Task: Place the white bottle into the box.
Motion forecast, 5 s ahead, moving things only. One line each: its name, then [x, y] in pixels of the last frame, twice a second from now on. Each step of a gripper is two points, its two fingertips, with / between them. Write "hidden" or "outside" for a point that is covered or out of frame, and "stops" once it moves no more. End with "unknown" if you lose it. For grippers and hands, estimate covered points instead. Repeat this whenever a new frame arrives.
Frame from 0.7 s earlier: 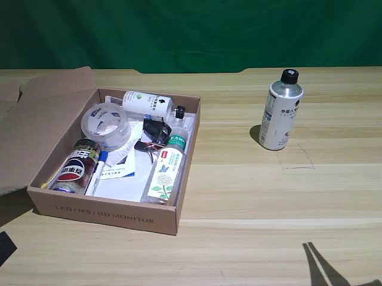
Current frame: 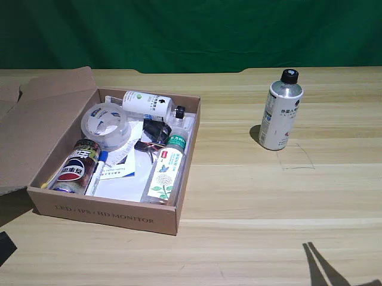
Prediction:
large white bottle with black cap: [281, 113] [281, 113] [281, 113] [281, 113] [281, 113] [281, 113] [281, 113] [281, 113] [281, 112] [280, 109] [279, 104]
gripper: outside [365, 166]/outside [351, 182]/outside [328, 147]/[366, 142] [313, 126]/[339, 134] [291, 95]/[317, 93] [270, 124]/[301, 123] [267, 104]/[296, 105] [274, 93]/[304, 94] [269, 95]/[298, 96] [268, 110]/[295, 110]

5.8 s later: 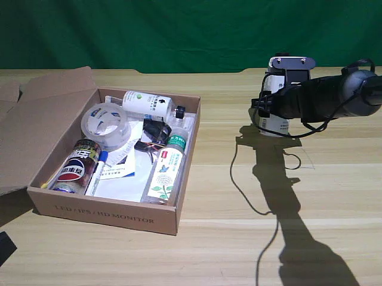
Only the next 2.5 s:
large white bottle with black cap: [278, 98] [212, 119] [147, 141] [115, 152] [98, 161] [106, 156]
gripper: [265, 109]/[288, 109] [172, 92]/[195, 85] [113, 157]/[136, 148] [106, 164]/[134, 153] [113, 100]/[131, 93] outside

